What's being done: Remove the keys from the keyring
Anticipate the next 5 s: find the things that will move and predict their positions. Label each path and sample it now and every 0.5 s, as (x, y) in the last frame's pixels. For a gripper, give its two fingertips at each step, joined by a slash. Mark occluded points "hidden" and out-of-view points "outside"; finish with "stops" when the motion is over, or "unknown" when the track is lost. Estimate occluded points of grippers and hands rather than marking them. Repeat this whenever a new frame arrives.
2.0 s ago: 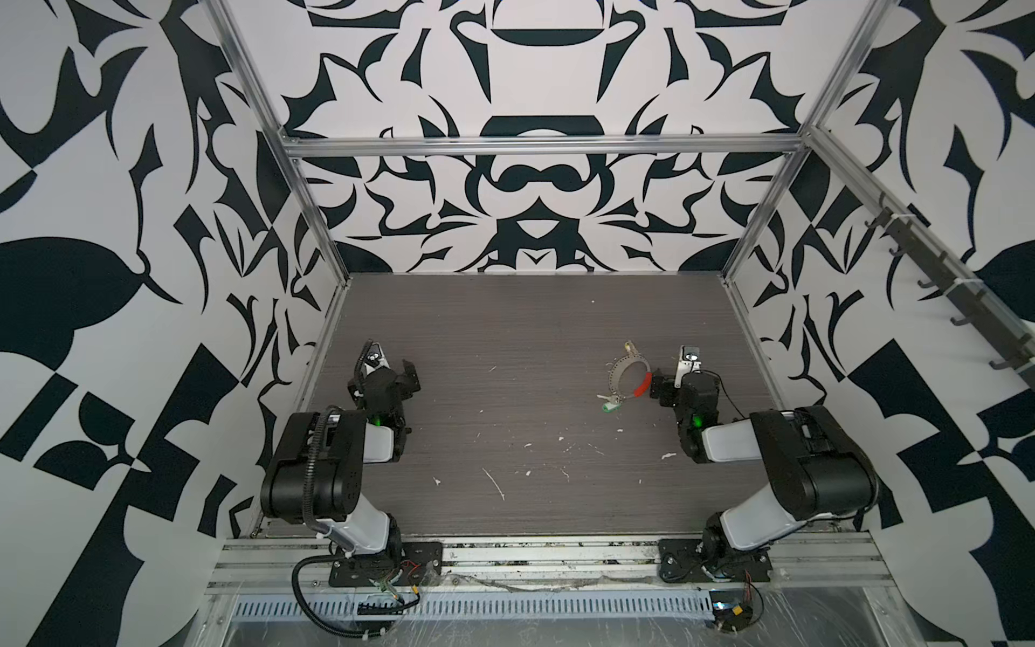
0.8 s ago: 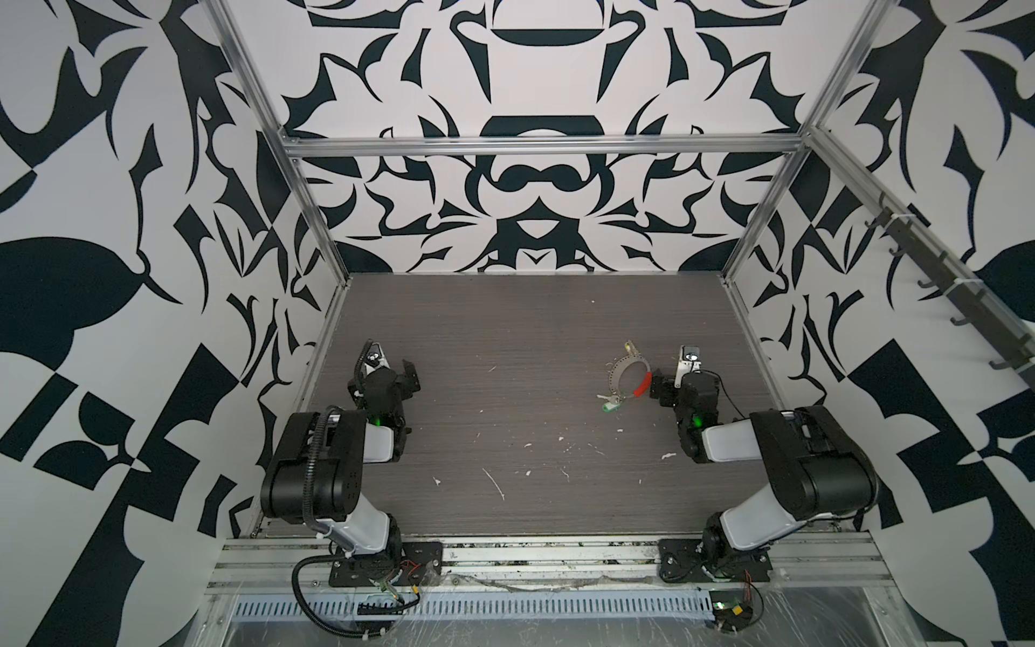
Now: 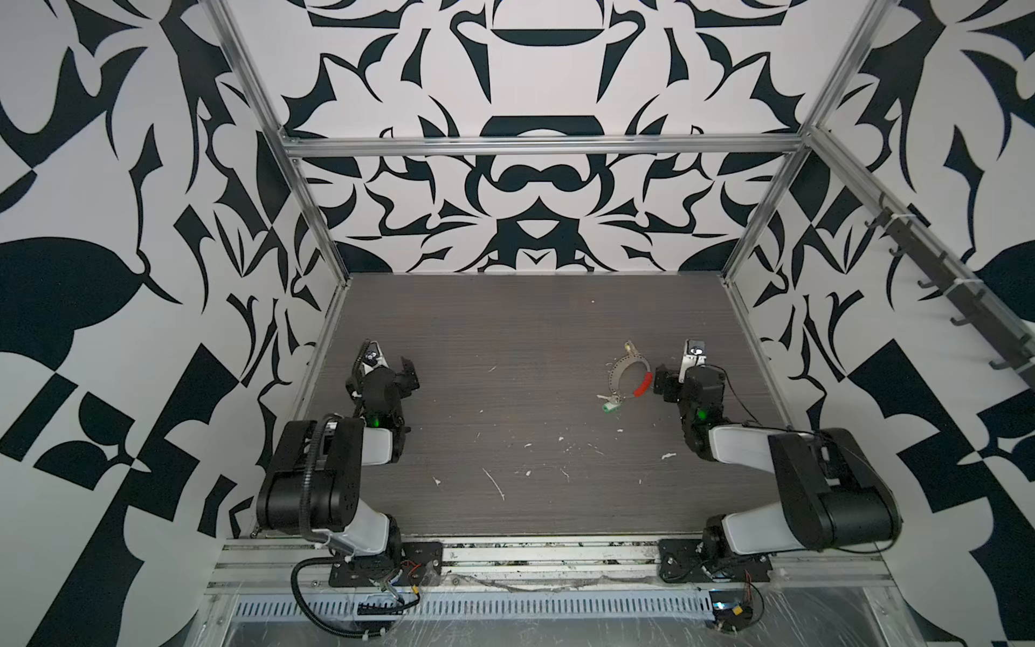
metal keyring with red grip and tagged keys: (629, 377) (629, 377) (629, 377) (629, 377) (629, 378) (626, 377) (620, 377) (600, 380) (570, 362) (545, 348) (536, 346)
left gripper: (406, 359)/(403, 357) (386, 330)/(382, 327) (370, 327)/(361, 327) (431, 339)/(426, 336) (469, 359)/(465, 354) (474, 361)/(471, 356) (481, 361)/(476, 356) (507, 365)/(504, 361) (526, 371)/(524, 367) (541, 374)/(539, 370) (535, 366)/(534, 362)
right gripper: (653, 388)/(657, 369) (670, 348)/(678, 328) (652, 356)/(660, 338) (608, 379)/(616, 361) (604, 367)/(612, 348) (597, 364)/(605, 350) (594, 364)/(598, 356) (580, 368)/(583, 360) (552, 351)/(555, 345) (529, 339)/(530, 334) (521, 341)/(522, 336)

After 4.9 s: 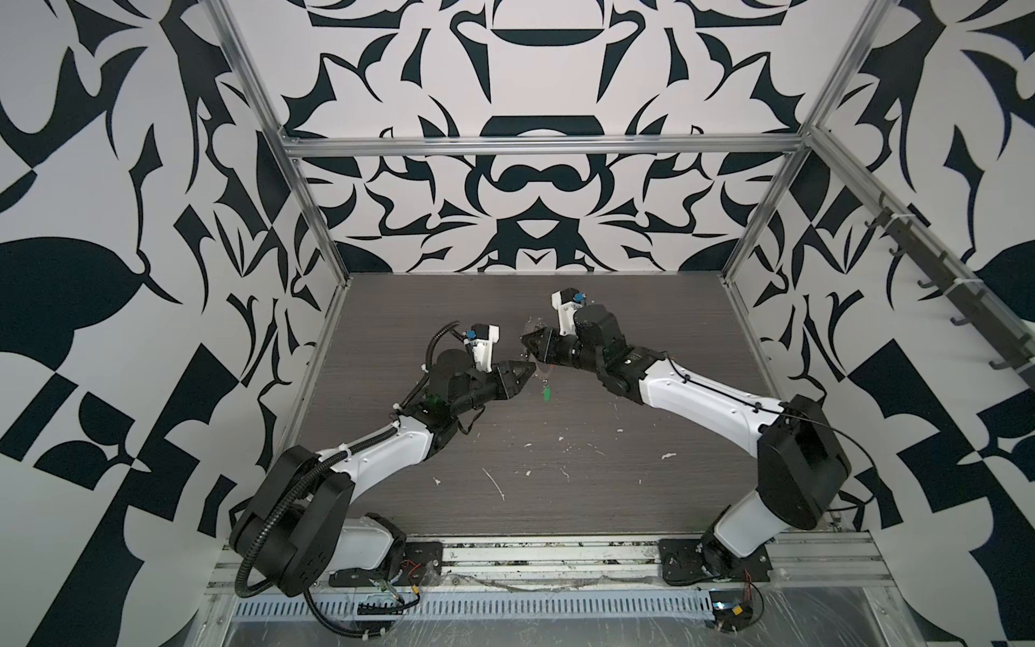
metal keyring with red grip and tagged keys: (537, 348) (532, 341) (523, 342) (512, 325) (508, 323) (508, 325) (508, 325) (508, 325) (499, 332) (530, 362) (542, 378)
left gripper: (537, 367)/(535, 362) (530, 363)/(529, 360) (521, 364)/(520, 359) (511, 346)/(510, 342) (507, 344)/(505, 341) (508, 345)/(506, 341) (508, 345)/(506, 341) (508, 345)/(506, 341) (503, 346)/(501, 342) (497, 353)/(495, 346) (504, 361)/(503, 354)
right gripper: (522, 341)/(524, 336) (516, 341)/(518, 336) (527, 327)/(529, 321) (530, 356)/(544, 343) (525, 368)/(539, 353) (522, 367)/(530, 358) (521, 364)/(526, 358) (520, 362)/(522, 359) (523, 358)/(524, 354) stops

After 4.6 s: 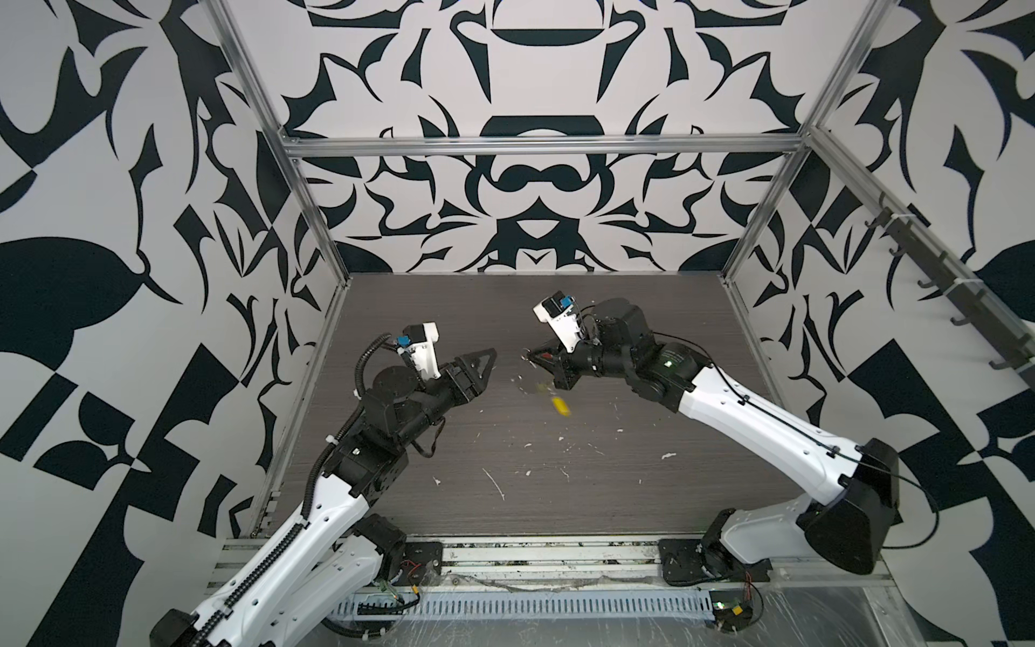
metal keyring with red grip and tagged keys: (542, 372) (542, 381) (543, 390) (533, 380) (532, 376) (531, 378) (530, 383) (529, 387) (529, 388) (529, 388) (517, 382)
left gripper: (495, 356)/(493, 348) (508, 363)/(506, 356) (520, 371)/(519, 364) (527, 375)/(525, 370) (529, 371)/(528, 365) (531, 368)/(529, 362) (531, 368)/(530, 362) (532, 367)/(530, 362) (529, 367)/(528, 363) (526, 367)/(524, 364) (517, 351)/(516, 348)
right gripper: (527, 356)/(529, 353) (531, 359)/(532, 356) (534, 363)/(536, 359) (537, 365)/(538, 362) (537, 368)/(539, 363) (537, 369)/(538, 365) (536, 371)/(538, 366) (535, 372)/(537, 367) (537, 371)/(540, 360) (540, 369)/(544, 351) (542, 353)/(548, 332)

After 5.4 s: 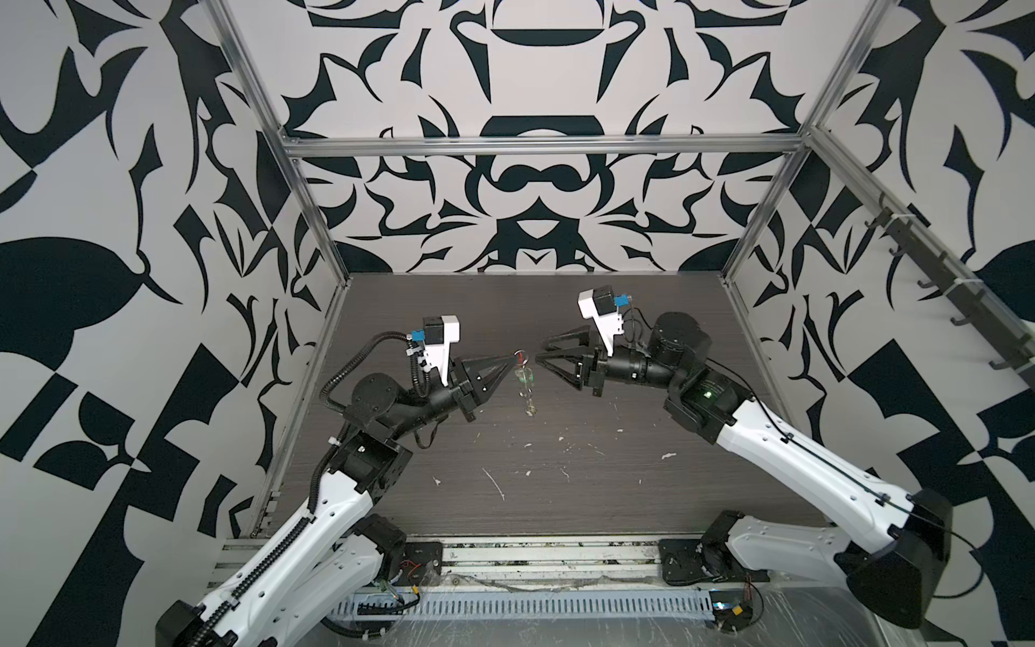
metal keyring with red grip and tagged keys: (526, 380) (524, 378) (524, 400) (522, 398) (523, 397) (525, 397) (522, 395) (520, 398) stops
right gripper: (537, 359)/(543, 341) (534, 383)/(539, 362) (526, 393)/(530, 372) (529, 387)/(530, 375) (530, 381)/(531, 376) (530, 375)/(532, 371) (530, 370)/(532, 367) (530, 371)/(532, 368) (528, 376)/(530, 373) (525, 388)/(527, 380) (529, 388)/(535, 368)

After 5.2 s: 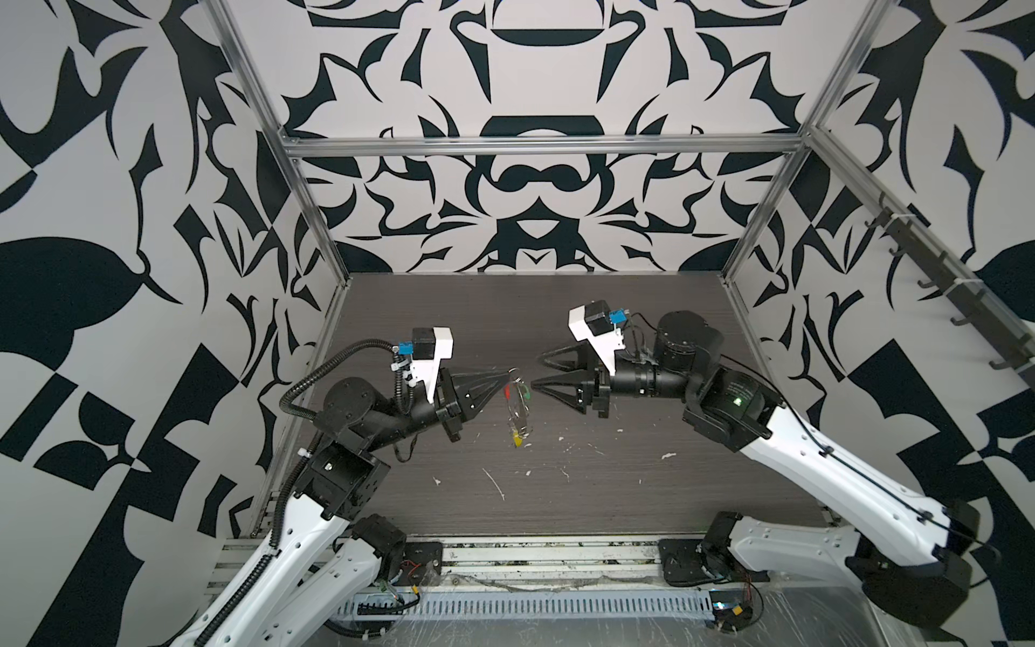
metal keyring with red grip and tagged keys: (517, 406) (517, 403) (515, 404) (525, 417) (538, 424) (540, 424) (532, 413) (523, 400) stops
left gripper: (511, 375)/(509, 372) (511, 375)/(510, 372) (512, 375)/(511, 372) (514, 388)/(505, 373) (529, 397)/(525, 385) (536, 397)/(534, 391) (530, 386)/(528, 382) (521, 373)/(519, 370) (518, 363)/(516, 360) stops
right gripper: (532, 385)/(540, 359) (517, 379)/(523, 363) (516, 377)/(518, 371) (525, 392)/(527, 388) (536, 399)/(538, 394) (539, 398)/(540, 393) (539, 391)/(543, 379) (540, 382)/(547, 362) (533, 372)/(540, 353) (524, 366)/(528, 351) (524, 369)/(526, 362)

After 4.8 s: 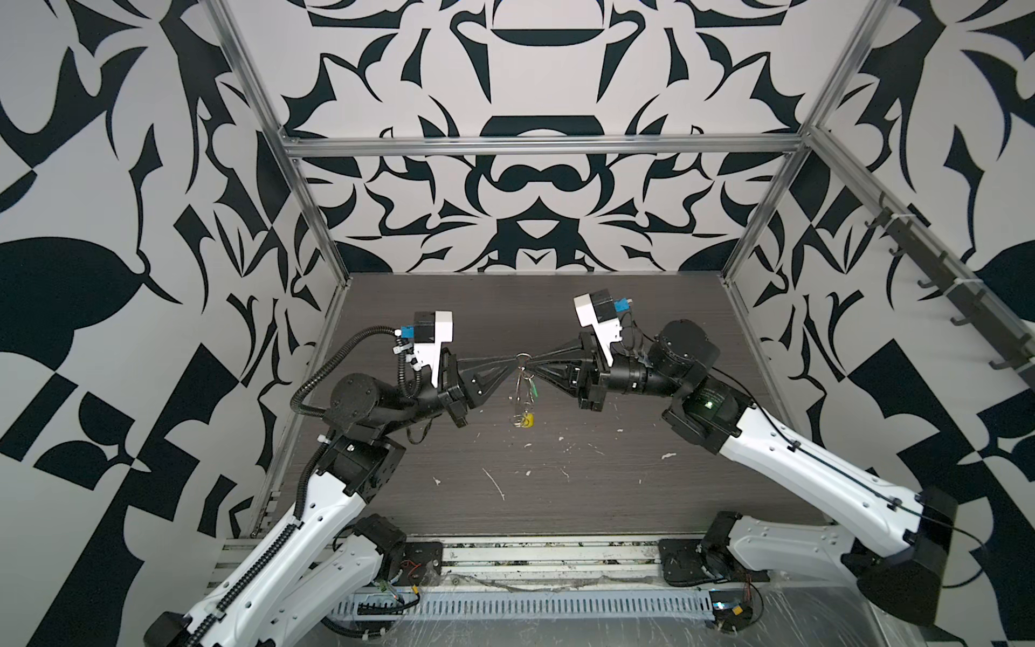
metal keyring with red grip and tagged keys: (524, 393) (524, 400) (536, 416) (539, 424) (535, 428) (539, 429) (531, 426) (528, 412) (522, 402) stops
left gripper: (519, 361)/(517, 357) (517, 375)/(509, 356) (526, 387)/(520, 369) (530, 394)/(527, 382) (532, 398)/(530, 391) (535, 400)/(534, 395) (532, 393)/(531, 390) (527, 380)/(525, 376) (520, 370)/(519, 367) stops
right gripper: (524, 366)/(526, 357) (524, 377)/(526, 372) (533, 392)/(535, 387) (535, 401)/(537, 396) (535, 406)/(537, 401) (534, 406)/(535, 401) (534, 403)/(534, 389) (532, 383)/(537, 364) (527, 372)/(532, 351) (520, 371)/(522, 356) (518, 370)/(519, 364)

